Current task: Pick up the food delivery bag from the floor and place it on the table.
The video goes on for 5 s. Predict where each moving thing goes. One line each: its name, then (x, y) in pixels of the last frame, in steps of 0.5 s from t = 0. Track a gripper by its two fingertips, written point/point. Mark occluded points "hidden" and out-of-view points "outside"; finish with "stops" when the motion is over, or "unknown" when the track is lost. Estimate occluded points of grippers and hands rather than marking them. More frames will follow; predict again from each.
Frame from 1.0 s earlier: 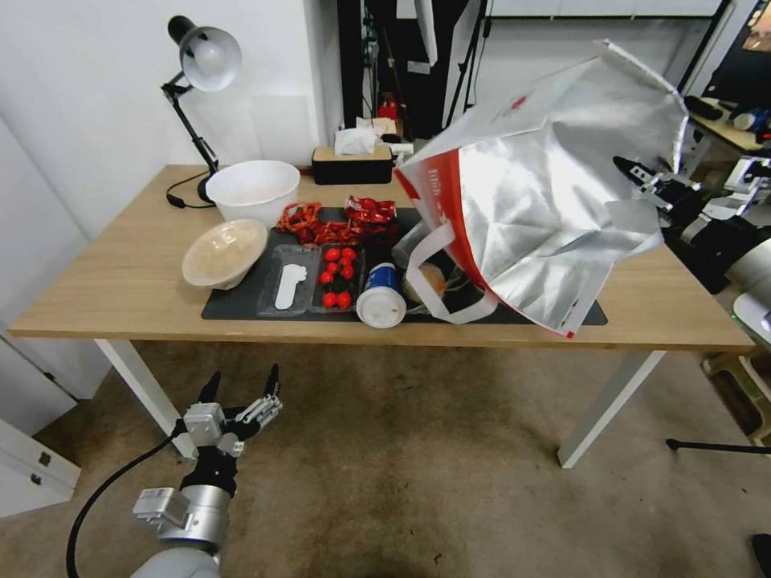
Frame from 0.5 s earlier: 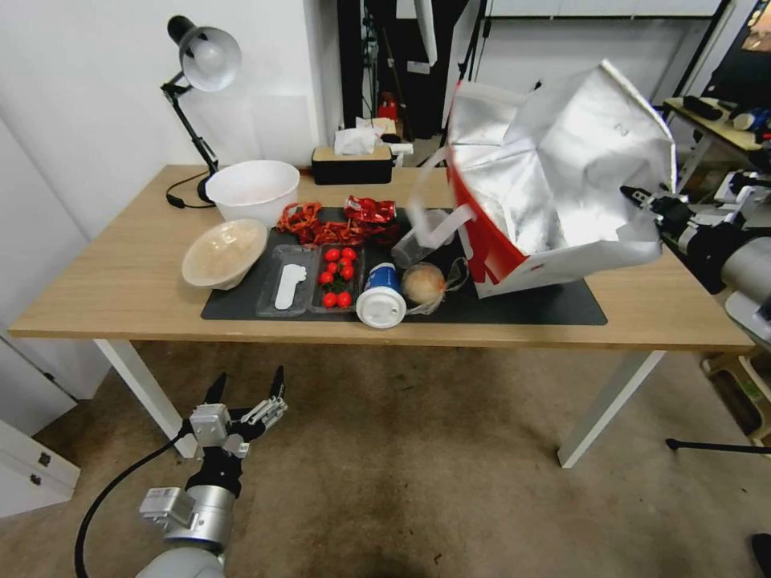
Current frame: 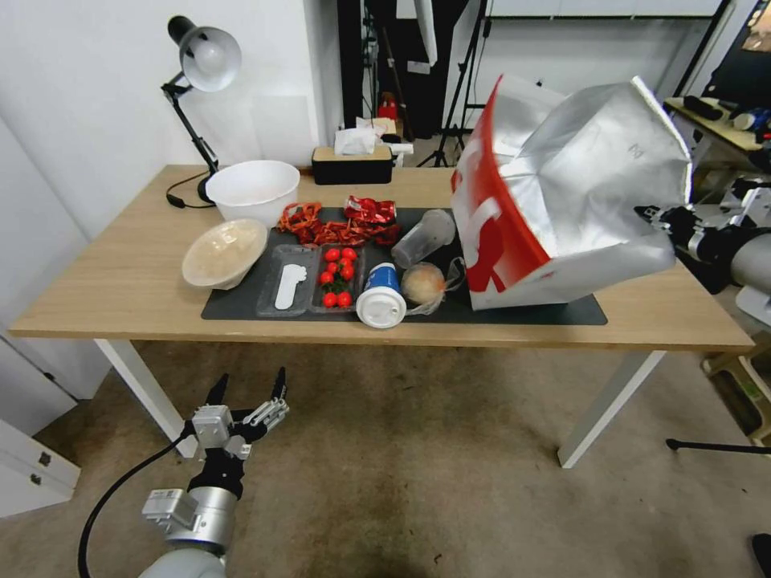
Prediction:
red and white delivery bag: (566, 195) (581, 194) (588, 194) (582, 197) (577, 200) stops
robot's left gripper: (230, 374)/(284, 368) (232, 374)/(287, 368) (231, 371)/(286, 366) (231, 373)/(287, 367) (232, 377)/(288, 371) (227, 375)/(285, 369) (220, 363)/(279, 357) (226, 358)/(283, 353) (227, 359)/(285, 356) (231, 367)/(289, 366) (228, 369)/(286, 369)
robot's right gripper: (642, 210)/(641, 210) (659, 207)/(659, 207) (659, 203)/(659, 203) (667, 195)/(649, 182) (694, 192)/(650, 168) (703, 162)/(646, 147) (662, 182)/(599, 181) (666, 197)/(590, 208) (650, 293)/(579, 298) (623, 361)/(560, 363) (610, 363)/(553, 364)

